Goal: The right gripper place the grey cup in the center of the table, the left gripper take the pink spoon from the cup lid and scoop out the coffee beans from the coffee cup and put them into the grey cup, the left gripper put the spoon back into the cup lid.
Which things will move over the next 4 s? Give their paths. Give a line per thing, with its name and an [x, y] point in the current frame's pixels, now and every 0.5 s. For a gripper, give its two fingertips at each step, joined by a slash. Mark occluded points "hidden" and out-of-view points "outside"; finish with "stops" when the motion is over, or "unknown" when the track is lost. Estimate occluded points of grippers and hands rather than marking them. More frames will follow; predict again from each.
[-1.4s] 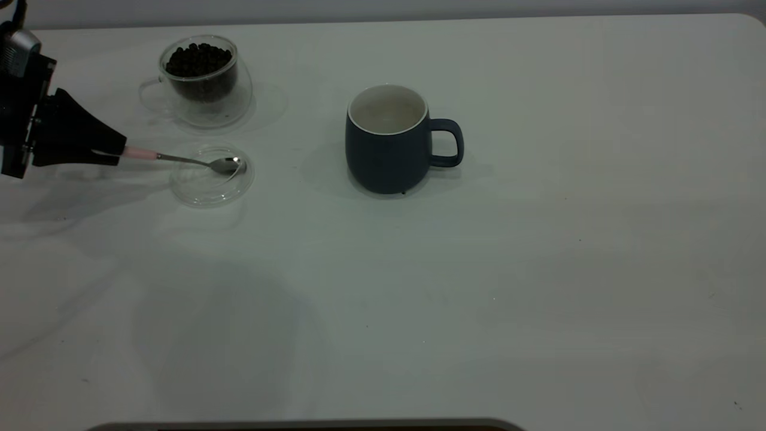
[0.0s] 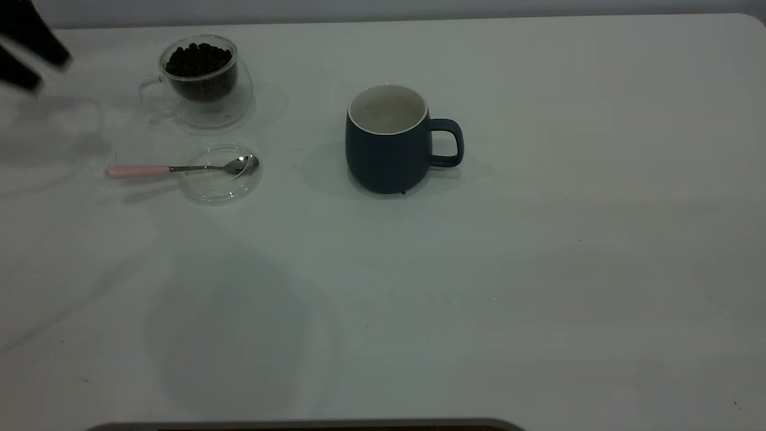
robot's left gripper: [40, 82]/[68, 58] outside outside outside outside outside outside stops

